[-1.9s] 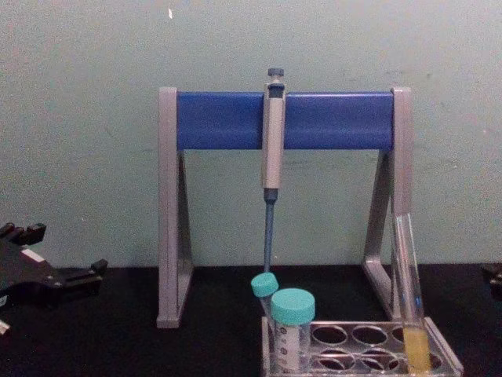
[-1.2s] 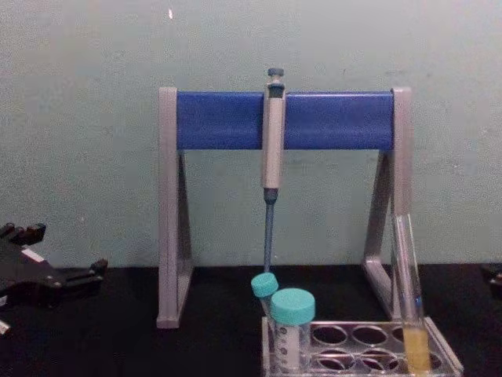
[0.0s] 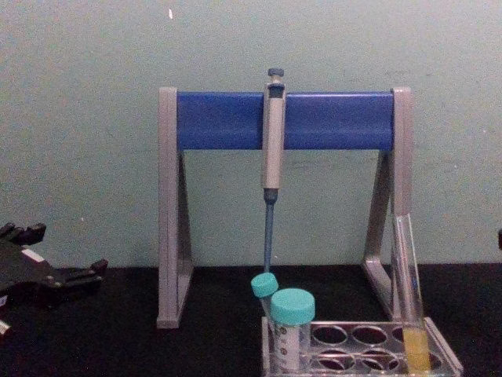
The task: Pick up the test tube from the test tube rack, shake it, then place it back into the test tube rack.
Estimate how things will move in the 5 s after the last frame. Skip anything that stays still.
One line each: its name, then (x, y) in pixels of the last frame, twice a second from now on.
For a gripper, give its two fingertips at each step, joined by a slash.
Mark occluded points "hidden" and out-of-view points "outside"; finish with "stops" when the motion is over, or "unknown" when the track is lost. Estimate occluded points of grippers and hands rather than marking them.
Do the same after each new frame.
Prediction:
robot's right gripper: outside (479, 239)/outside (422, 267)/(468, 234) (396, 272)/(440, 243) (385, 281)/(427, 254) (381, 285)/(423, 256) (379, 284)/(421, 256) (379, 284)/(421, 255) (386, 277)/(412, 260) (397, 272)/(407, 265) (397, 272)/(407, 265)

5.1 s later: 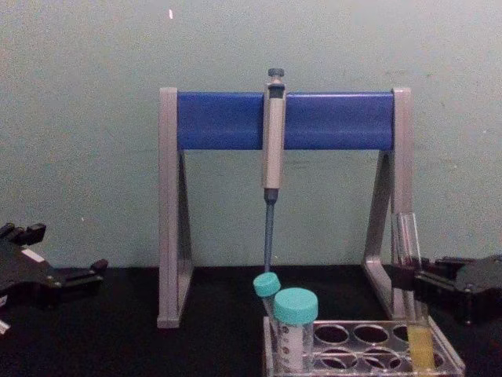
glass test tube with yellow liquid: (417, 309) (414, 301) (425, 246) (424, 187) (398, 164) (384, 167) (391, 175) (394, 173) (397, 171) (414, 178) (426, 179)
robot's right gripper: (397, 272)/(407, 265) (396, 262)/(406, 256) (409, 207)/(419, 201) (416, 138)/(427, 134) (387, 120)/(398, 115) (365, 113)/(375, 110) (388, 146)/(397, 139) (400, 118)/(411, 111) (384, 102)/(394, 101) (403, 140)/(412, 137) (413, 132)/(423, 127)

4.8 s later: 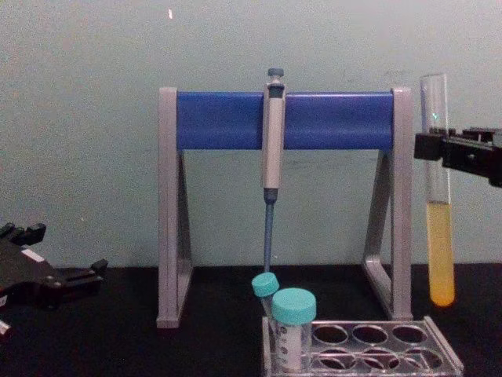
glass test tube with yellow liquid: (438, 190) (408, 162) (392, 168) (427, 178) (443, 166) (433, 164) (427, 178) (422, 193) (429, 218) (425, 245) (422, 257)
robot's right gripper: (418, 142)/(428, 137) (395, 116)/(405, 112) (368, 103)/(376, 103) (415, 136)/(422, 133) (442, 117)/(452, 112) (389, 105)/(399, 101) (383, 123)/(392, 120) (408, 142)/(416, 138) (413, 168)/(422, 162) (407, 197)/(416, 190) (404, 209)/(412, 202)

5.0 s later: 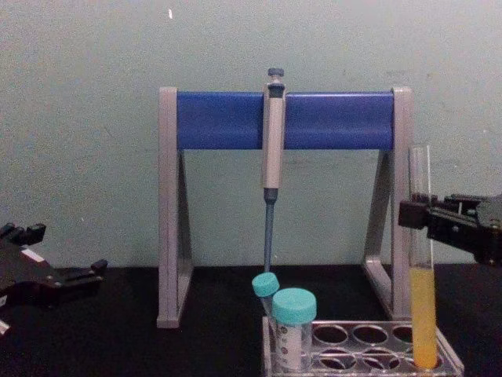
glass test tube with yellow liquid: (422, 257) (420, 272) (419, 285) (418, 293) (416, 300) (415, 308) (417, 311) (418, 312) (418, 312) (411, 312) (409, 312)
robot's right gripper: (404, 209)/(412, 202) (403, 227)/(411, 220) (402, 240)/(410, 233) (403, 250)/(411, 243) (400, 261)/(408, 254) (397, 271)/(404, 264) (397, 276)/(405, 268) (398, 276)/(406, 269) (398, 277)/(406, 269) (391, 282)/(407, 266) (384, 289)/(415, 259)

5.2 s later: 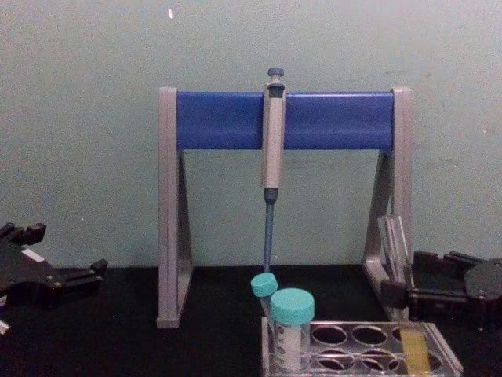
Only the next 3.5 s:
robot's right gripper: (384, 290)/(416, 258) (386, 275)/(420, 244) (442, 162)/(490, 141) (481, 219)/outside (480, 267)/outside stops

